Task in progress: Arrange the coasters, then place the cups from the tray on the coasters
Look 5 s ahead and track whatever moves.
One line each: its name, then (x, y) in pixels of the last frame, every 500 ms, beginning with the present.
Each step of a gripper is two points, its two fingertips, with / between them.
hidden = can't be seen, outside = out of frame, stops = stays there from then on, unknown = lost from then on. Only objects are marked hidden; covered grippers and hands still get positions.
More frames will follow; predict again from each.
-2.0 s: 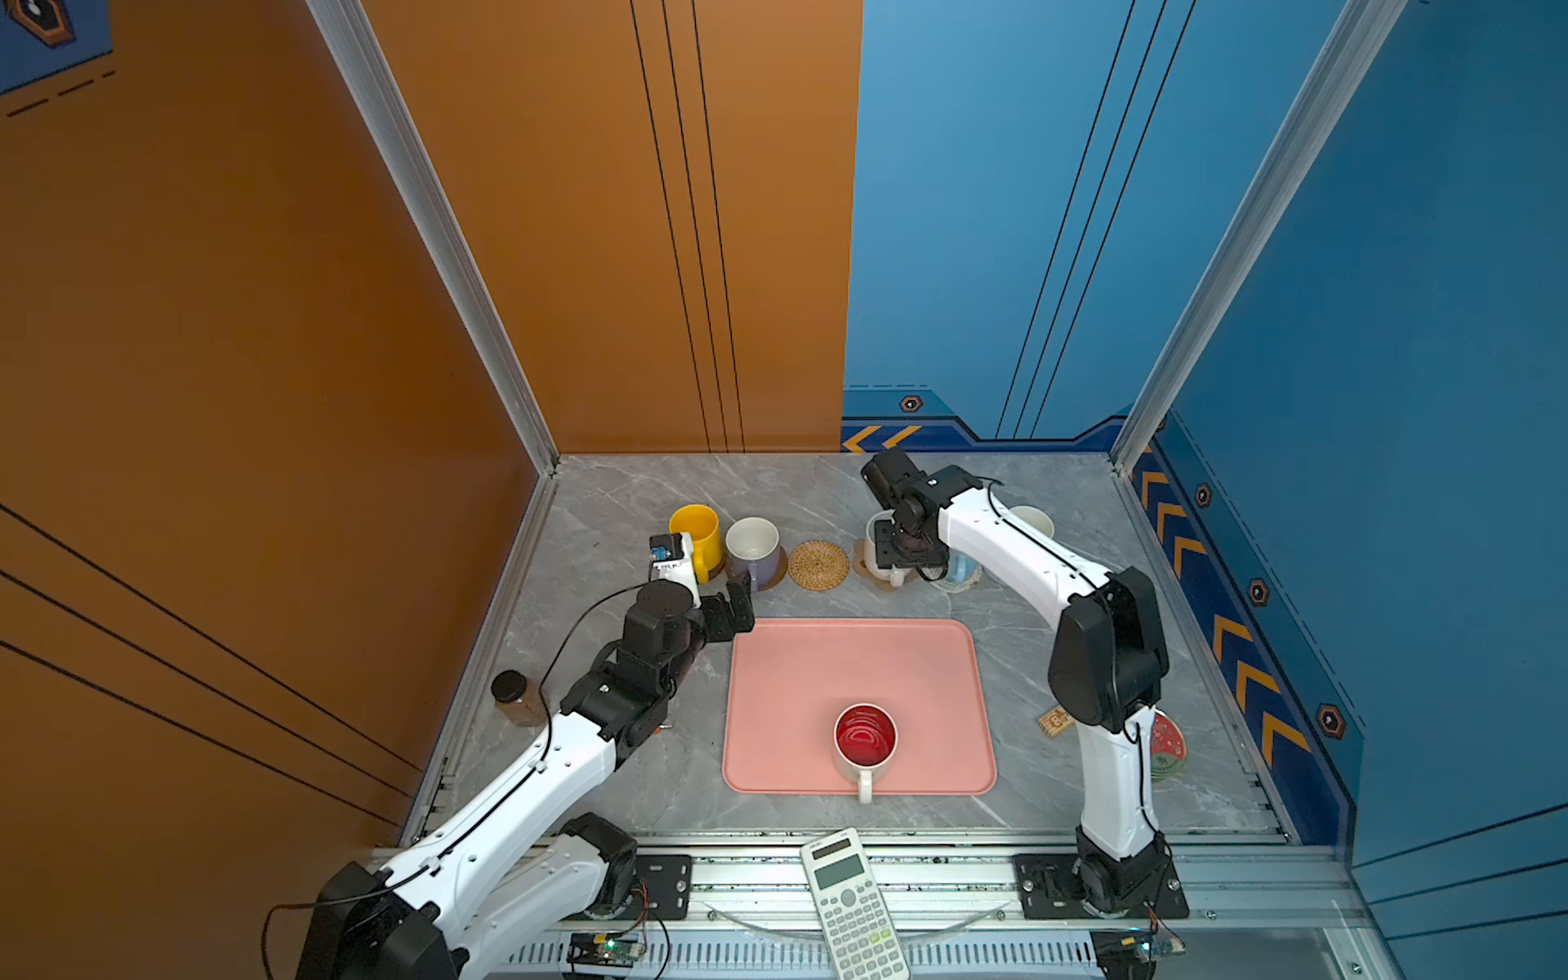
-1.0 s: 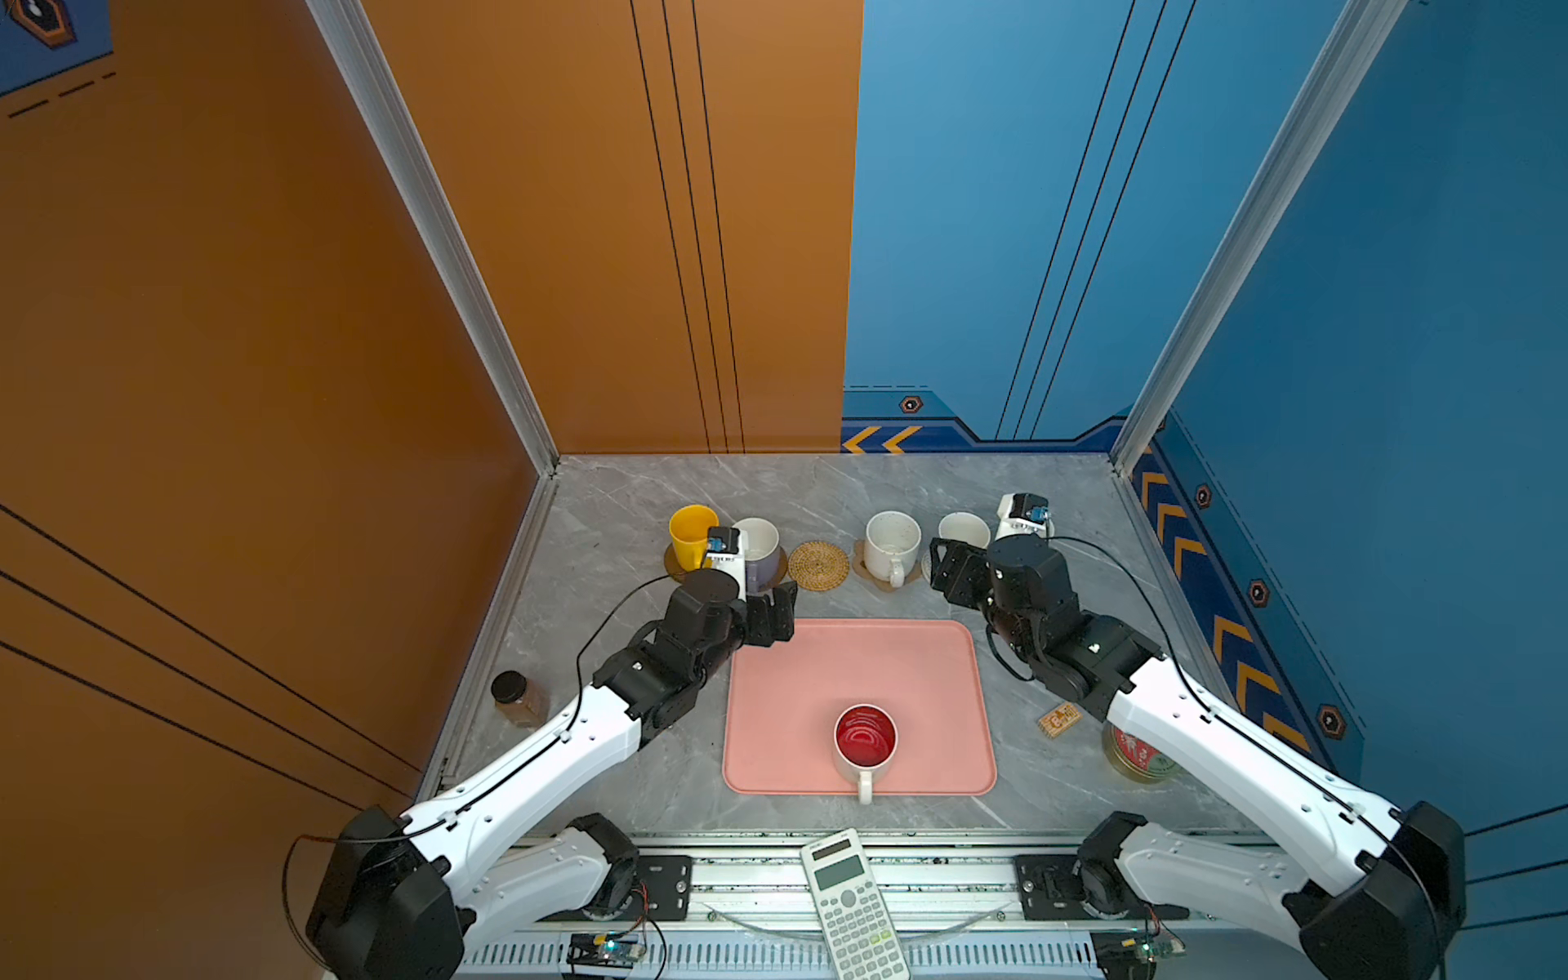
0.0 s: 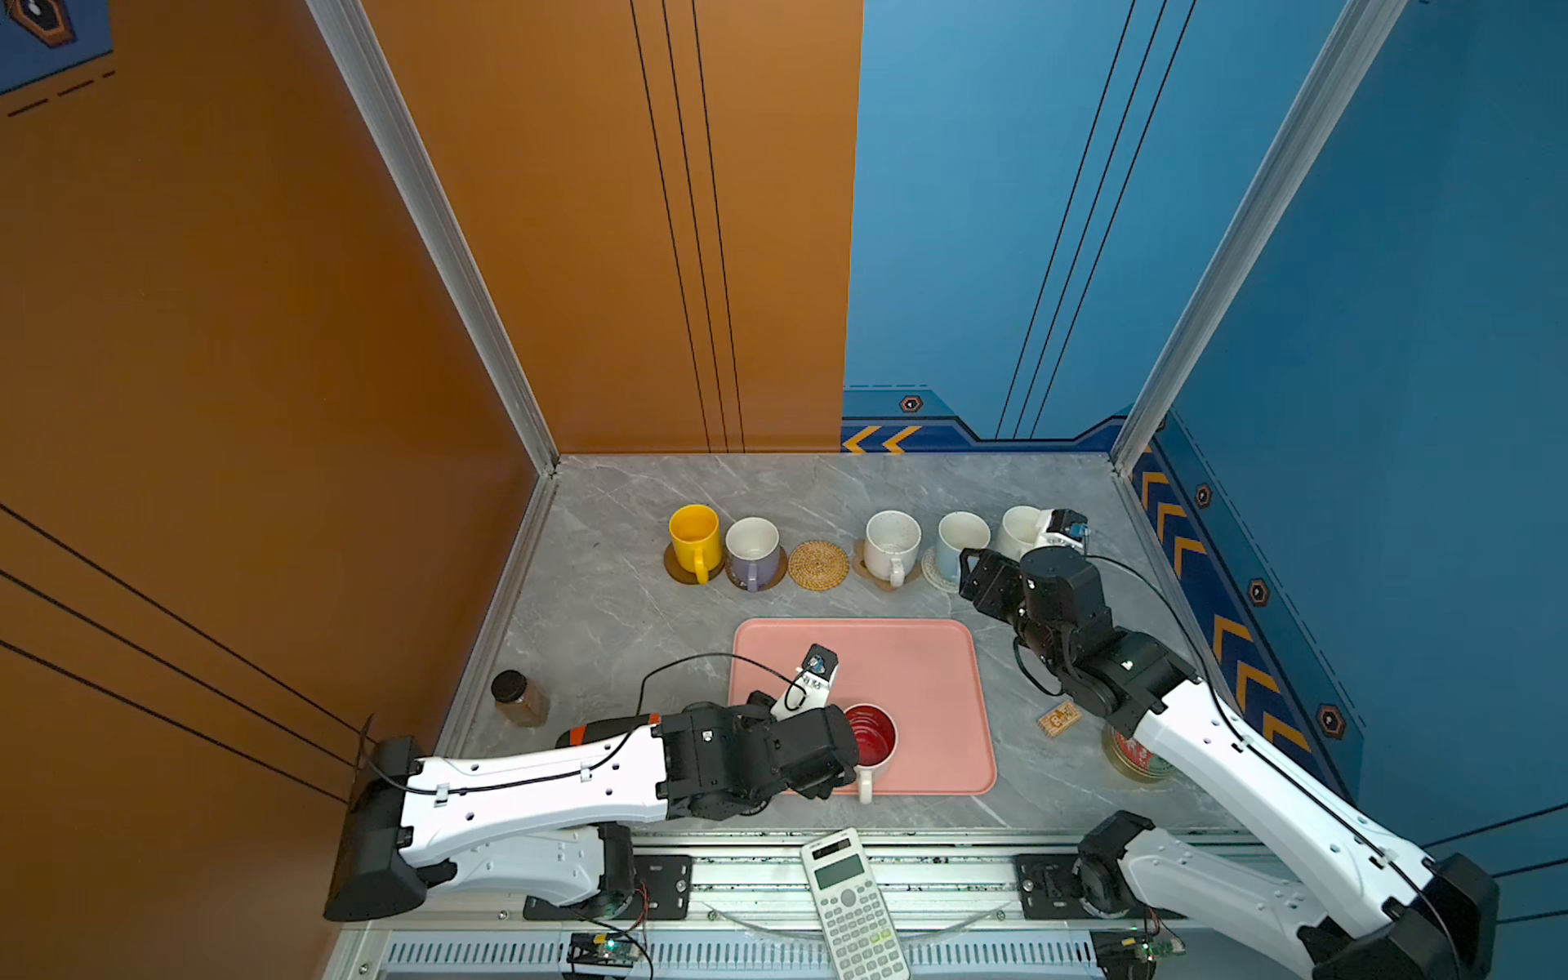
robot's left gripper: (784, 713)/(838, 743) (794, 733)/(851, 757) (811, 758)/(870, 779) (828, 772)/(886, 794) (838, 777)/(887, 795) (840, 773)/(877, 785) (843, 772)/(871, 781) stops
robot's right gripper: (967, 555)/(1013, 574) (991, 573)/(1037, 595) (991, 575)/(1037, 598) (994, 576)/(1039, 600) (1002, 579)/(1047, 604) stops

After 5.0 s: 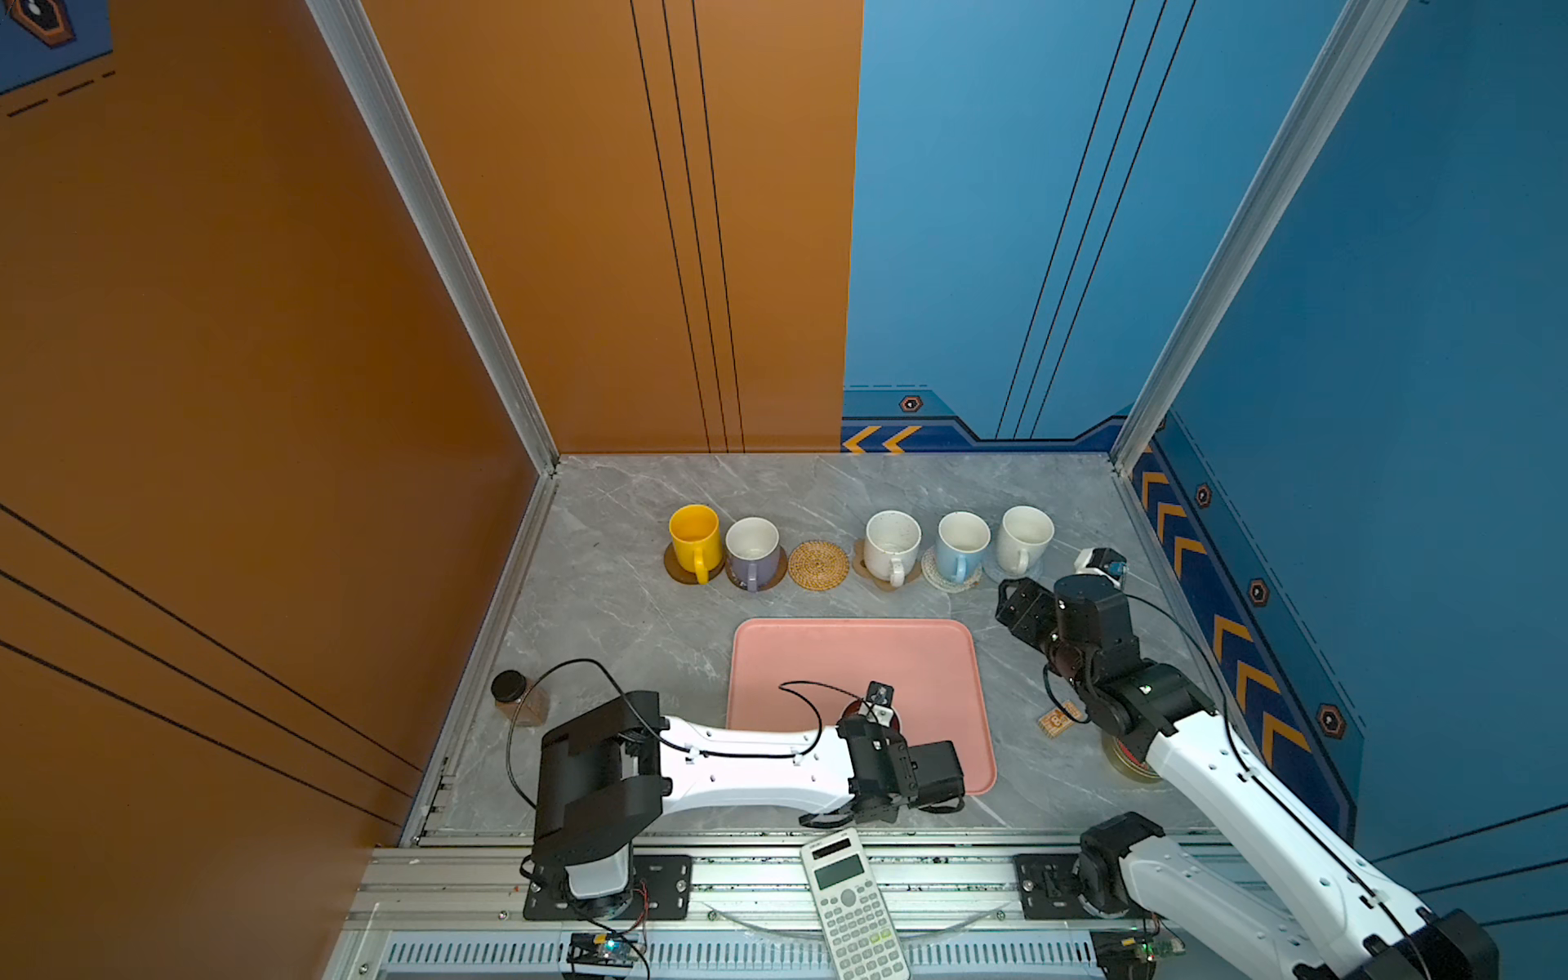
white mug with red interior: (870, 737) (870, 728) (860, 693) (853, 671) hidden hidden hidden hidden hidden hidden hidden
robot's left gripper: (851, 774)/(861, 777) (849, 762)/(860, 766) (844, 732)/(854, 734) (832, 694)/(842, 697) (828, 648)/(838, 650) (821, 611)/(830, 612) (818, 586)/(828, 588) (817, 576)/(826, 578) stops
robot's right gripper: (1005, 586)/(1048, 613) (1001, 588)/(1045, 614) (999, 588)/(1042, 614) (990, 578)/(1033, 603) (982, 574)/(1025, 598) stops

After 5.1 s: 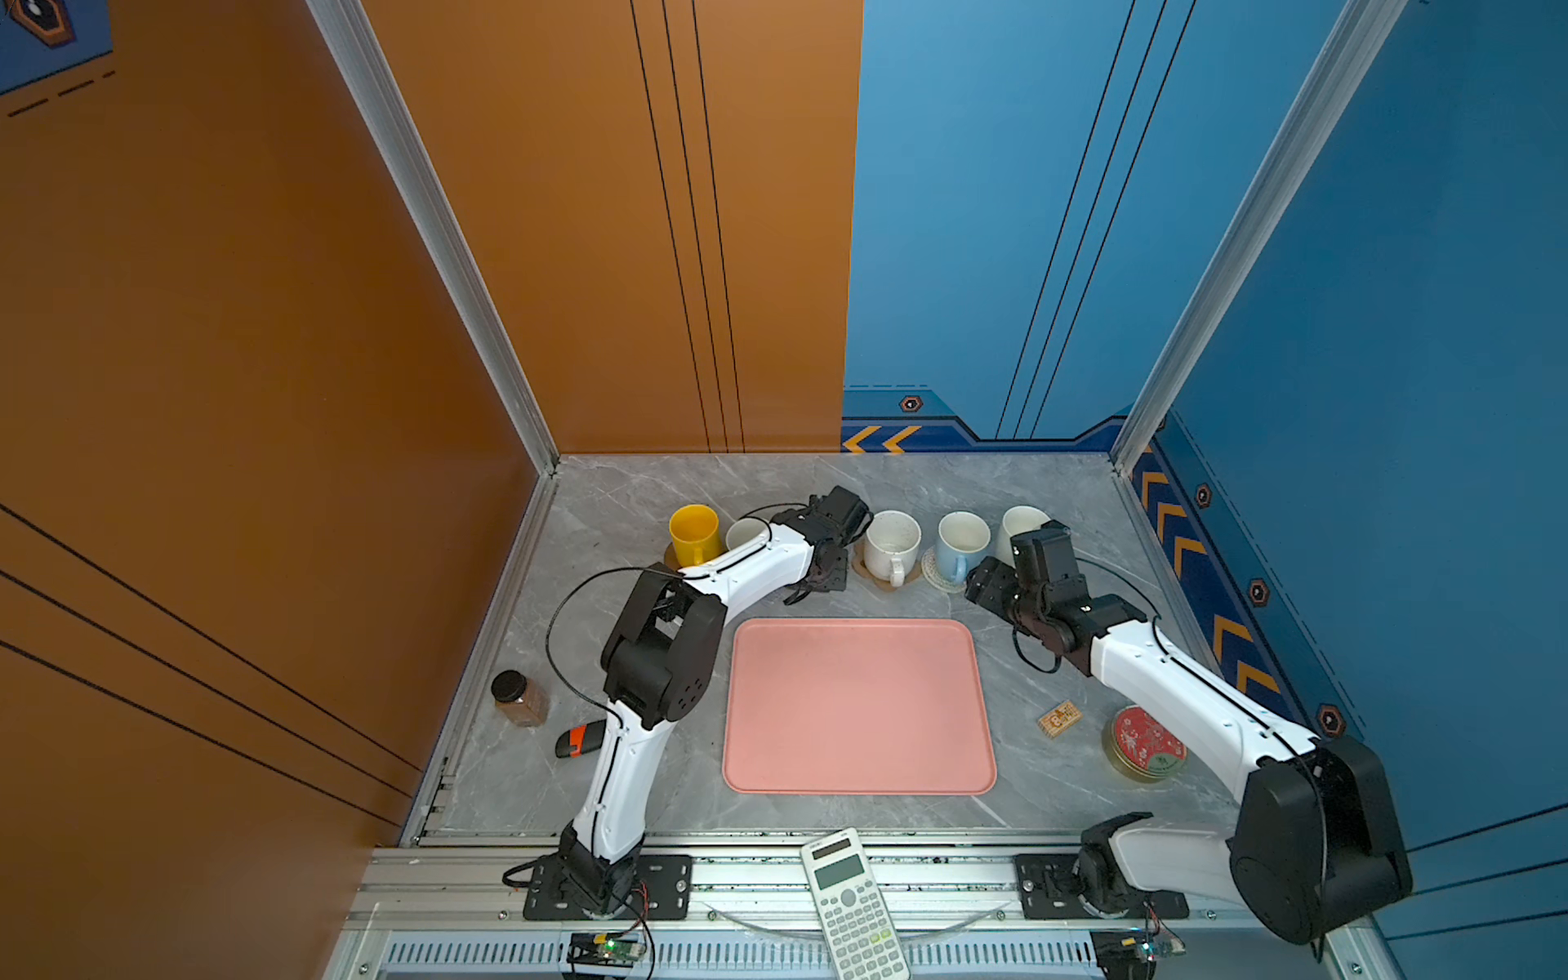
robot's left gripper: (809, 574)/(817, 575) (809, 574)/(818, 575) (810, 574)/(818, 575) (811, 572)/(826, 573) (808, 578)/(831, 579) (805, 566)/(834, 567) (793, 561)/(829, 563) (740, 562)/(792, 565) (657, 579)/(726, 579) (599, 597)/(668, 591) (604, 600)/(668, 597)
robot's right gripper: (972, 577)/(1013, 600) (968, 577)/(1009, 599) (968, 576)/(1009, 599) (968, 577)/(1009, 599) (968, 577)/(1009, 599) (972, 570)/(1013, 593) (979, 569)/(1021, 592) (984, 562)/(1037, 592) (999, 564)/(1057, 593) (1021, 595)/(1092, 604) (1050, 590)/(1120, 605)

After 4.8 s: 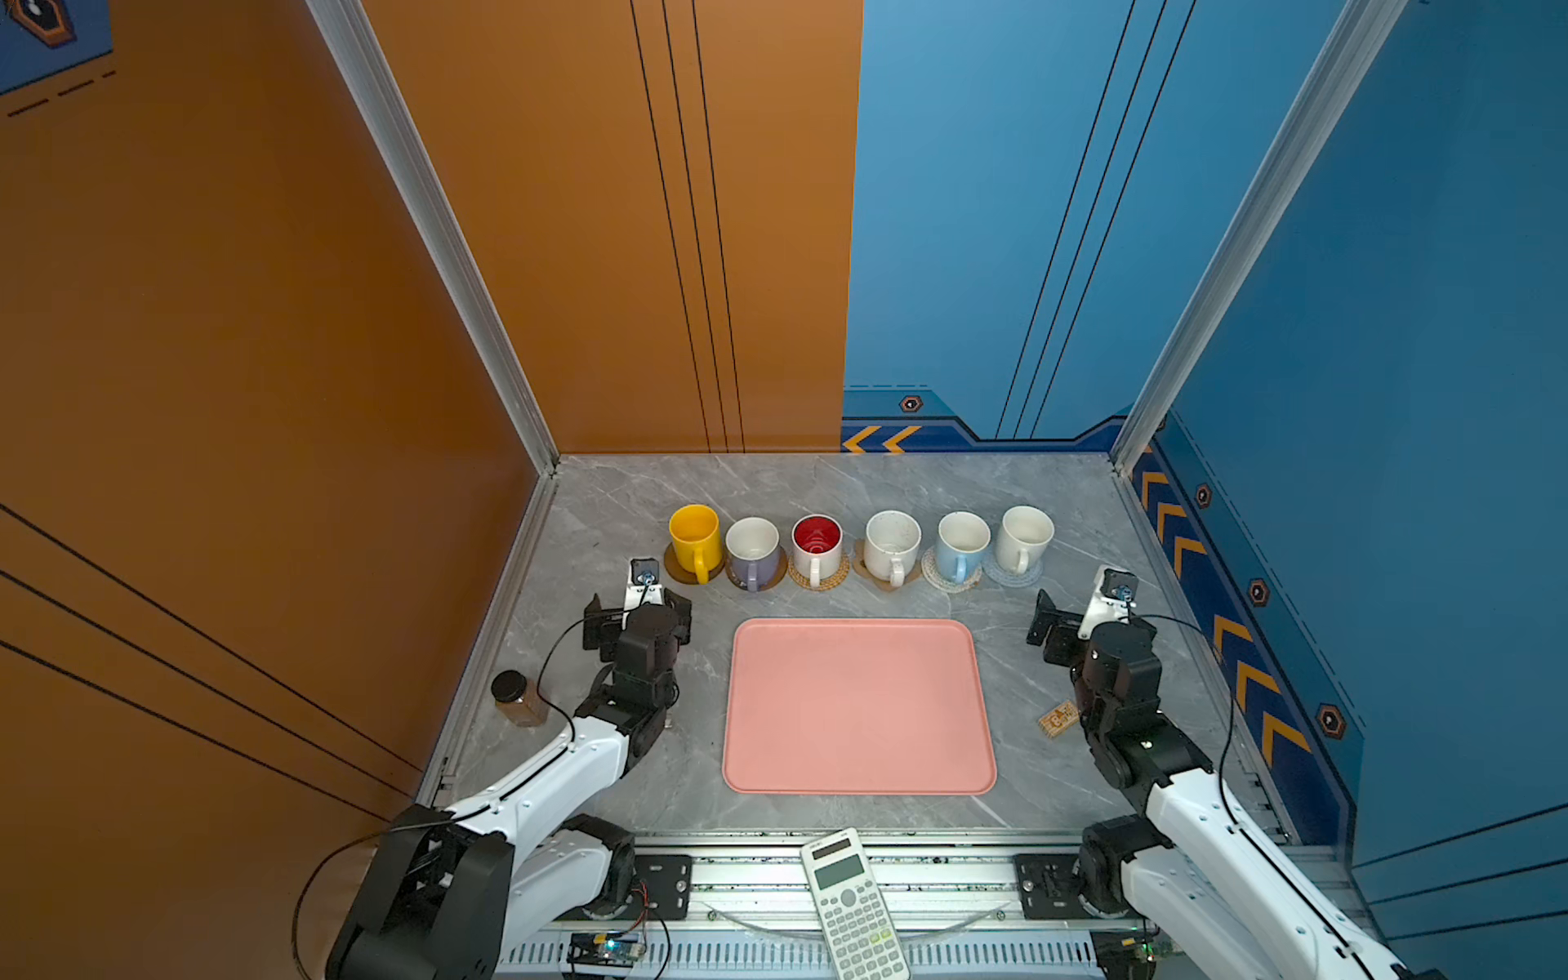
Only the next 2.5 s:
robot's right gripper: (1044, 594)/(1115, 607) (1047, 594)/(1114, 609) (1039, 590)/(1101, 605) (1020, 589)/(1080, 597) stops

